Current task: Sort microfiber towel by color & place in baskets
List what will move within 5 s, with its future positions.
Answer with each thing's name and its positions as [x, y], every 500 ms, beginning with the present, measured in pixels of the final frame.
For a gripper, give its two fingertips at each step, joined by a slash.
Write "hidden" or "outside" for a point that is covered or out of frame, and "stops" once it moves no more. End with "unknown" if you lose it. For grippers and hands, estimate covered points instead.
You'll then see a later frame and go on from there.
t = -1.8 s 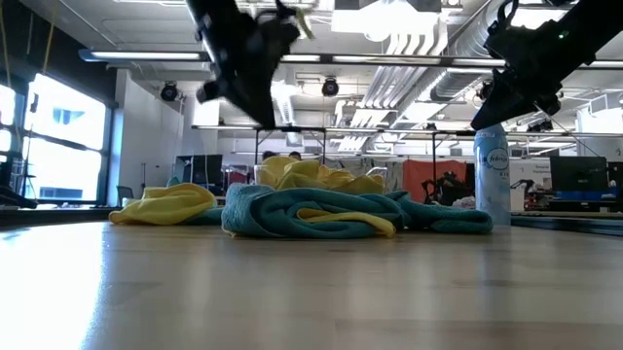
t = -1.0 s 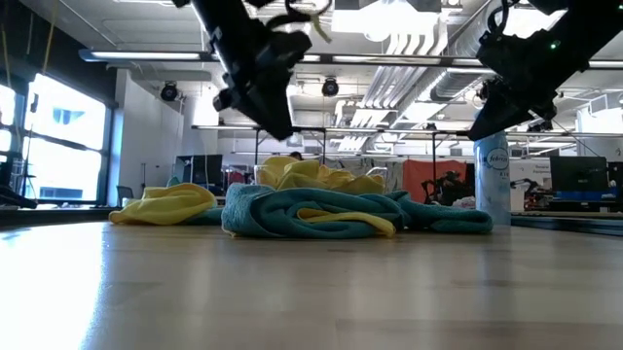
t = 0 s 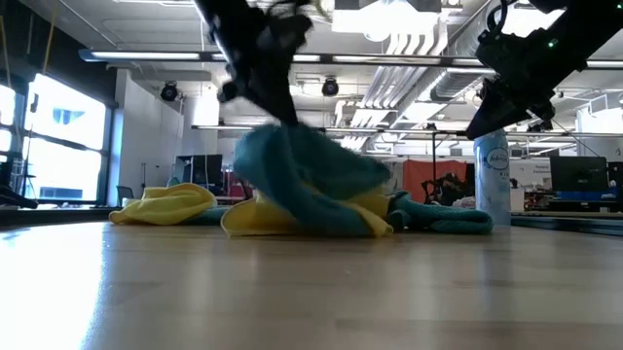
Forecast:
teal microfiber towel: [310, 176] [267, 71] [190, 16] hidden hidden hidden hidden hidden hidden hidden hidden
robot's left gripper: [294, 133]/[294, 133] [270, 8]/[270, 8] outside outside outside outside outside outside outside outside outside
robot's right gripper: [466, 137]/[466, 137] [455, 127]/[455, 127] [426, 111]/[426, 111] [366, 86]/[366, 86] [303, 88]/[303, 88] [301, 88]/[301, 88] [304, 93]/[304, 93] [305, 94]/[305, 94] stops

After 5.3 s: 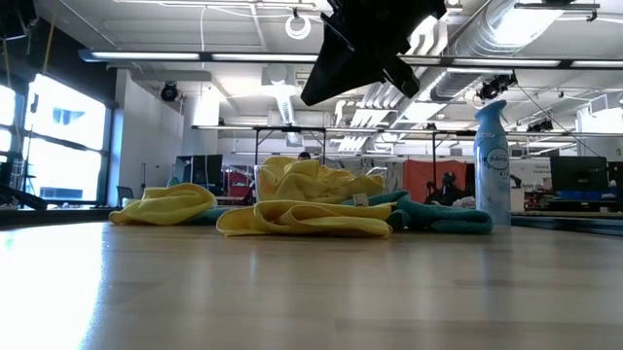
yellow microfiber towel: [305, 220] [305, 220] [305, 220] [305, 220] [305, 220] [305, 220] [305, 220] [305, 220] [305, 220] [305, 189] [306, 150]
robot's left gripper: outside outside outside outside outside outside [77, 50]/[71, 44] [184, 117]/[185, 113] [201, 118]/[203, 114] [200, 123]/[202, 120] [184, 137]/[184, 136]
robot's right gripper: [306, 101]/[306, 101] [306, 103]/[306, 103] [305, 104]/[305, 104] [305, 104]/[305, 104] [305, 104]/[305, 104] [305, 104]/[305, 104] [355, 151]/[355, 151] [407, 195]/[409, 192] [328, 177]/[324, 176] [326, 243]/[325, 239] [318, 227]/[319, 228]

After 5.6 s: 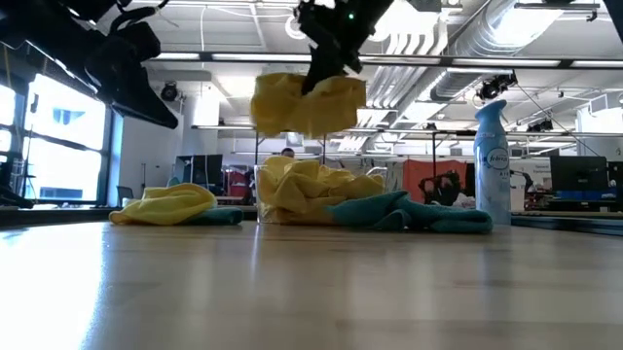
yellow microfiber towel: [307, 104] [315, 134] [324, 163] [329, 179] [327, 174] stops
robot's left gripper: [177, 127]/[176, 125] [178, 124]/[178, 122] [187, 113]/[188, 111] [187, 114]/[188, 111] [187, 114]/[188, 111] [187, 114]/[188, 111] [187, 114]/[188, 111] [187, 114]/[188, 112] [186, 127]/[190, 123] [183, 140]/[196, 138] [164, 186]/[182, 186]
robot's right gripper: [305, 96]/[305, 96] [331, 121]/[331, 121] [335, 175]/[335, 175] [333, 211]/[335, 212] [332, 180]/[337, 184] [336, 153]/[343, 158] [340, 121]/[343, 125] [326, 116]/[326, 116] [381, 128]/[381, 128] [437, 161]/[437, 161] [447, 168]/[447, 168]

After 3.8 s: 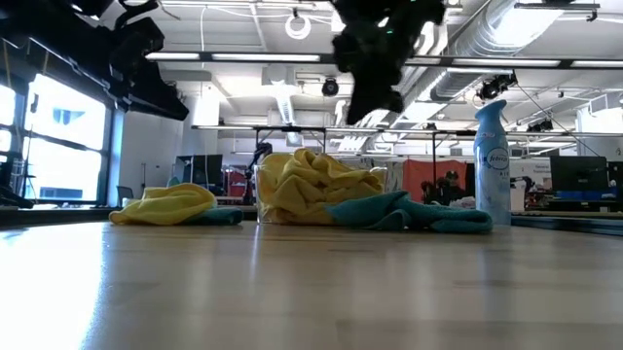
yellow microfiber towel: [165, 206] [165, 206] [165, 206] [165, 207] [167, 203] [176, 176] [173, 123] [200, 105] [252, 112] [306, 113] [328, 104]
teal microfiber towel: [199, 211] [199, 211] [199, 211] [199, 211] [201, 208] [210, 193] [194, 172] [187, 197] [187, 212] stops
robot's left gripper: [187, 117]/[188, 114] [188, 137]/[198, 133] [176, 168]/[192, 166] [163, 200]/[182, 200] [170, 207]/[171, 207] [188, 150]/[188, 150] [188, 76]/[188, 76] [201, 40]/[201, 40] [248, 52]/[248, 52] [300, 56]/[300, 56] [320, 21]/[320, 21]
robot's right gripper: [346, 124]/[346, 124] [421, 151]/[421, 151] [447, 168]/[447, 168] [447, 168]/[447, 168] [447, 168]/[447, 168] [447, 168]/[447, 168] [432, 158]/[432, 158] [424, 152]/[424, 152] [382, 85]/[382, 85] [339, 22]/[341, 34] [310, 51]/[312, 66]

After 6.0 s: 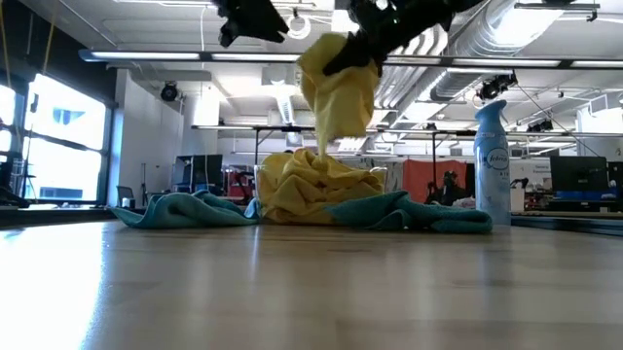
yellow microfiber towel: [339, 89] [341, 121] [343, 151] [342, 175] [345, 171] [352, 155] [350, 161] [350, 176] [348, 173] stops
robot's left gripper: [287, 41]/[291, 33] [229, 38]/[232, 30] [194, 21]/[195, 12] [192, 23]/[193, 15] [191, 25]/[192, 17] [187, 31]/[188, 23] [187, 32]/[188, 24] [187, 33]/[188, 25] [187, 33]/[188, 25] [187, 33]/[188, 25] [204, 62]/[208, 56]
robot's right gripper: [326, 77]/[326, 77] [302, 80]/[302, 80] [334, 148]/[334, 148] [324, 195]/[325, 195] [328, 193]/[334, 194] [336, 141]/[349, 148] [341, 128]/[351, 133] [343, 191]/[344, 191] [340, 194]/[342, 195] [346, 150]/[357, 154] [391, 131]/[396, 133]

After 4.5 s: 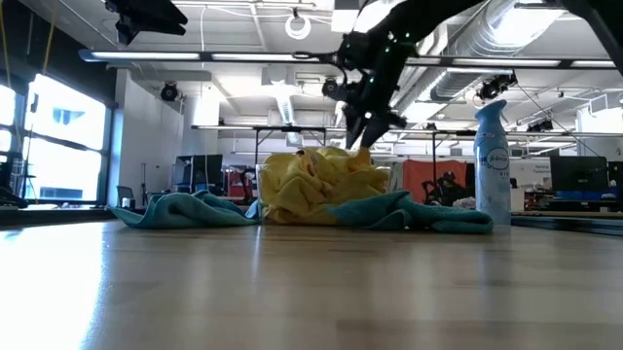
teal microfiber towel: [187, 212] [187, 212] [187, 212] [187, 212] [181, 214] [192, 165] [136, 68] [44, 9] hidden hidden hidden
robot's left gripper: [187, 33]/[188, 25] [204, 62]/[208, 56] [223, 126]/[232, 123] [205, 197]/[214, 198] [196, 233]/[199, 234] [189, 140]/[189, 140] outside outside outside stops
robot's right gripper: [346, 150]/[357, 154] [391, 131]/[396, 133] [442, 136]/[442, 136] [459, 144]/[459, 144] [456, 142]/[456, 142] [455, 141]/[455, 141] [437, 128]/[437, 128] [433, 127]/[433, 127] [417, 154]/[418, 154] [402, 156]/[402, 156] [402, 155]/[402, 156]

